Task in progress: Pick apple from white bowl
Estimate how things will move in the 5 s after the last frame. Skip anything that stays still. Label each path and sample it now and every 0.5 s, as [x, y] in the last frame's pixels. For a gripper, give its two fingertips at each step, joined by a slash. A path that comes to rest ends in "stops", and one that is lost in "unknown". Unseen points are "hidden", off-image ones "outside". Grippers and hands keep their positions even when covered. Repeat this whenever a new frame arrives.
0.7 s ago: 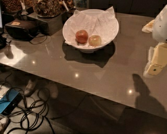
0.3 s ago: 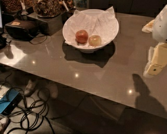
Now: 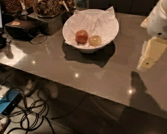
robot gripper with yellow fingers: [142, 70]/[144, 54] [124, 56]/[126, 41] [113, 48]/[115, 34] [105, 44]/[107, 31] [100, 41]/[103, 28] [100, 37]/[102, 26] [99, 37]/[101, 26] [98, 38]/[100, 27] [97, 39]/[99, 29] [97, 41]/[99, 30] [96, 42]/[98, 31]

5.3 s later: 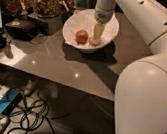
yellow apple: [95, 41] [95, 41] [95, 41] [95, 41] [95, 41] [95, 41] [95, 41] [94, 38] [94, 36] [92, 33] [89, 29]
robot gripper with yellow fingers: [96, 43]/[98, 32] [96, 45]/[98, 34] [95, 46]/[97, 35] [93, 47]/[96, 36] [92, 48]/[95, 37] [93, 47]/[95, 38] [93, 46]/[95, 38] [93, 45]/[95, 36] [92, 44]/[94, 34] [91, 42]/[93, 31] [88, 38]/[90, 27]

